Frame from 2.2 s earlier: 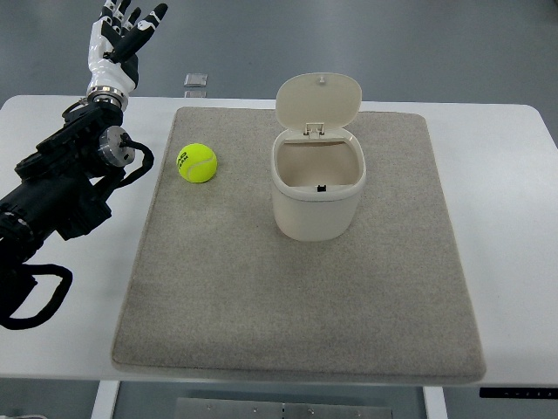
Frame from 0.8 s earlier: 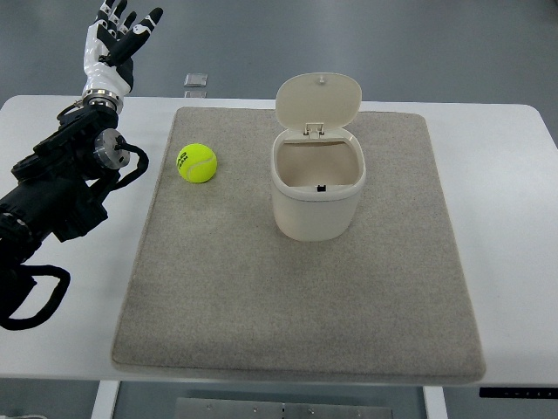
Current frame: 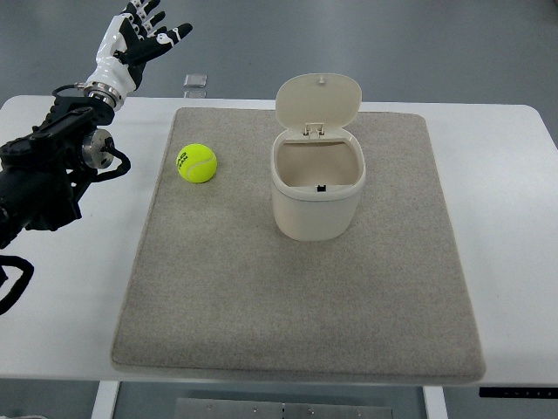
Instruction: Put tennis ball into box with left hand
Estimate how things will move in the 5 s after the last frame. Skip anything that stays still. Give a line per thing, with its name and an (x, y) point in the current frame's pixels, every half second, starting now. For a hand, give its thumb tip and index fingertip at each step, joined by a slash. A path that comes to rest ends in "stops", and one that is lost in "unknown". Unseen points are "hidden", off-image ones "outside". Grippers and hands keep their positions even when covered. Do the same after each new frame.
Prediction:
black and white robot hand: (190, 27)/(149, 0) (193, 88)/(182, 37) (177, 119)/(187, 64) (170, 142)/(195, 91) (167, 157)/(199, 108) (168, 166)/(202, 117) (173, 178)/(206, 131) (182, 186)/(215, 139) (186, 188)/(219, 140) (187, 188)/(220, 140) (190, 183)/(219, 140)

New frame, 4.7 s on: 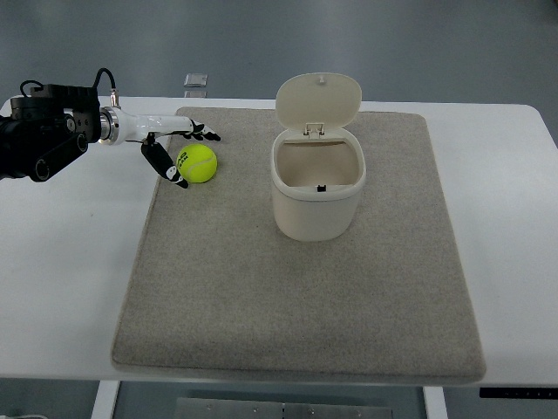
yellow tennis ball: (197, 163) (197, 157) (196, 150) (198, 145) (167, 107) (163, 110) (179, 119) (224, 116) (271, 111) (296, 120) (302, 130)
black and white robot hand: (187, 187)/(220, 139) (192, 179)/(219, 140) (198, 172)/(218, 142) (204, 167)/(220, 139) (175, 127)/(192, 97) (167, 131)/(192, 98) (179, 144)/(214, 107) (222, 143)/(261, 102) (274, 136)/(304, 94) (302, 141)/(328, 99) (310, 144)/(334, 98)

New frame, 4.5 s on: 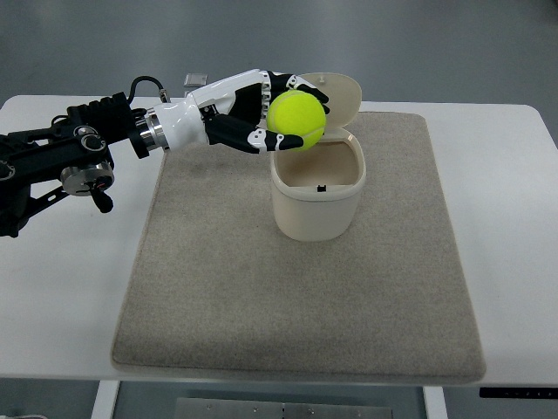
yellow tennis ball: (296, 120) (302, 130) (307, 139) (312, 150) (299, 184) (296, 197) stops
black and white robot hand: (302, 141)/(328, 100) (310, 144)/(334, 98) (317, 147)/(341, 96) (325, 149)/(347, 95) (341, 144)/(353, 116) (349, 140)/(360, 127) (278, 59)/(287, 41) (221, 18)/(217, 5) (182, 18)/(166, 0) (175, 30)/(151, 11) (174, 42)/(144, 24)

